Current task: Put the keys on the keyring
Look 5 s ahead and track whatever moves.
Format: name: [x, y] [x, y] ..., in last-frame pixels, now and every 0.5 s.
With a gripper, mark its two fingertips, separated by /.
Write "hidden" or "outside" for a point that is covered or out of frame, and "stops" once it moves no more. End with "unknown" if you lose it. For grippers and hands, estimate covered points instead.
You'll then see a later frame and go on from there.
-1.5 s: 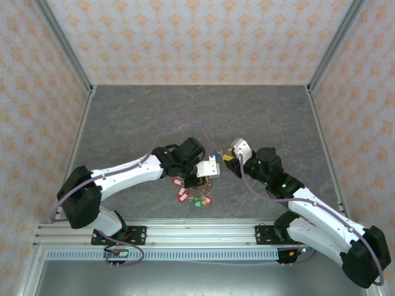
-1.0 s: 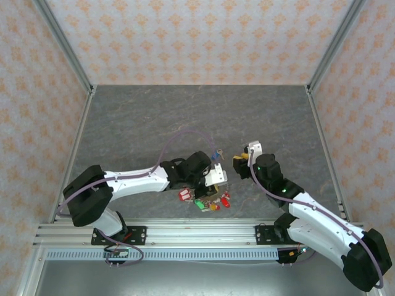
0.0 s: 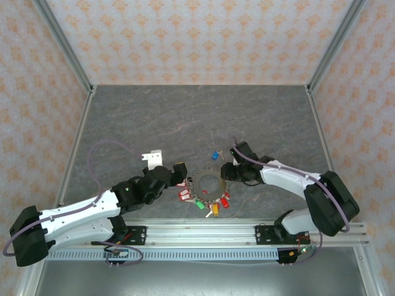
metal keyring disc with tagged keys: [209, 185] [210, 184] [210, 184] [210, 183] [208, 181] [206, 167] [206, 152] [206, 145] [205, 143] [204, 142] [202, 140]
robot's left gripper: [161, 166]/[182, 164] [184, 180]/[193, 178] [194, 182]/[196, 181] [193, 179]/[195, 179] [190, 178]/[192, 177] [173, 168]/[186, 162] [174, 163]/[185, 154] [186, 158]/[193, 151] [191, 152]/[196, 146] [193, 148]/[195, 146] [193, 144]/[194, 143]
robot's right gripper: [224, 174]/[231, 174] [222, 178]/[228, 179] [221, 179]/[226, 180] [223, 179]/[224, 179] [221, 177]/[222, 177] [221, 165]/[221, 165] [222, 149]/[222, 149] [222, 145]/[222, 145] [221, 143]/[221, 143] stops

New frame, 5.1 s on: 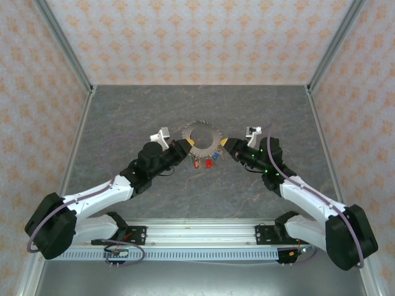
metal keyring disc with tagged keys: [202, 139] [198, 132] [197, 127] [199, 128] stops
robot's left gripper: [191, 143]/[192, 142] [184, 134]/[184, 134] [184, 130]/[184, 130] [187, 129]/[187, 129] stops
robot's right gripper: [222, 142]/[223, 143] [229, 143]/[231, 142] [215, 158]/[217, 156] [211, 159]/[212, 157] [210, 157]/[211, 155] [208, 159]/[210, 156] [207, 158]/[209, 154] [210, 153]/[213, 149] [207, 152]/[211, 148] stops

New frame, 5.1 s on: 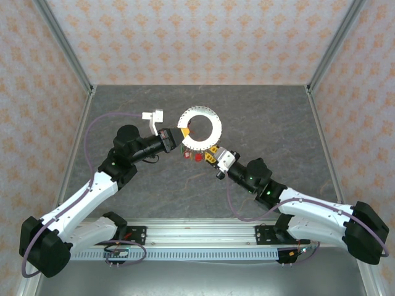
metal keyring disc with tagged keys: [200, 128] [200, 128] [198, 128] [196, 134] [194, 149] [192, 161] [193, 165] [194, 169] [203, 173] [204, 177] [203, 177]
robot's left gripper: [187, 130]/[188, 130] [187, 130]/[188, 130] [186, 129]/[186, 129] [184, 133]/[185, 133] [179, 154]/[183, 151] [178, 169]/[184, 164] [168, 174]/[181, 166] [148, 165]/[164, 156] [153, 151]/[170, 150] [173, 150]/[181, 155] [182, 158]/[188, 165]
robot's right gripper: [206, 151]/[208, 149] [207, 149]/[209, 147] [209, 147]/[209, 147] [208, 148]/[208, 148] [204, 155]/[204, 155] [203, 164]/[203, 164] [206, 160]/[206, 160] [199, 172]/[199, 172] [205, 164]/[205, 164] [204, 171]/[204, 171] [202, 169]/[202, 169]

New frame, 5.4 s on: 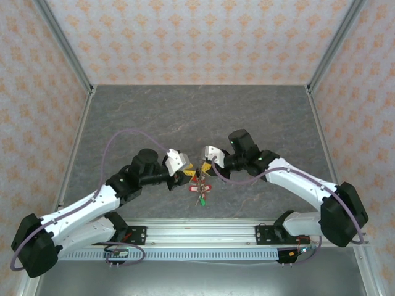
robot's left gripper: [192, 166]/[195, 172] [198, 167]/[200, 173] [200, 170]/[201, 174] [202, 172]/[202, 172] stops

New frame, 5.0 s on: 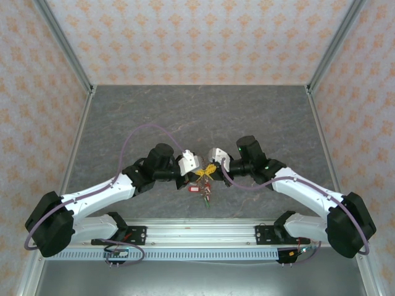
key with blue tag: hidden hidden [217, 154] [217, 154] [217, 154] [217, 154] [217, 154] [218, 155] [222, 161] [226, 168] [230, 173]
robot's left gripper: [203, 173]/[203, 173] [202, 170]/[202, 170] [199, 168]/[199, 168] stops
robot's right gripper: [206, 172]/[206, 172] [208, 165]/[210, 159] [239, 136]/[241, 136] [226, 144]/[230, 145] [221, 148]/[225, 148] [219, 149]/[224, 149] [217, 150]/[222, 150] [215, 149]/[217, 149] [219, 153]/[219, 153] [228, 165]/[228, 165] [225, 152]/[237, 154]

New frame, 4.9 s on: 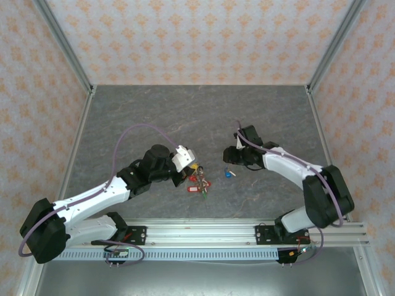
robot's right gripper: [226, 157]/[234, 158] [232, 146]/[250, 153] [227, 153]/[237, 158] [226, 162]/[232, 164] [228, 164]/[230, 165] [228, 163]/[229, 164] [227, 163]/[228, 164] stops

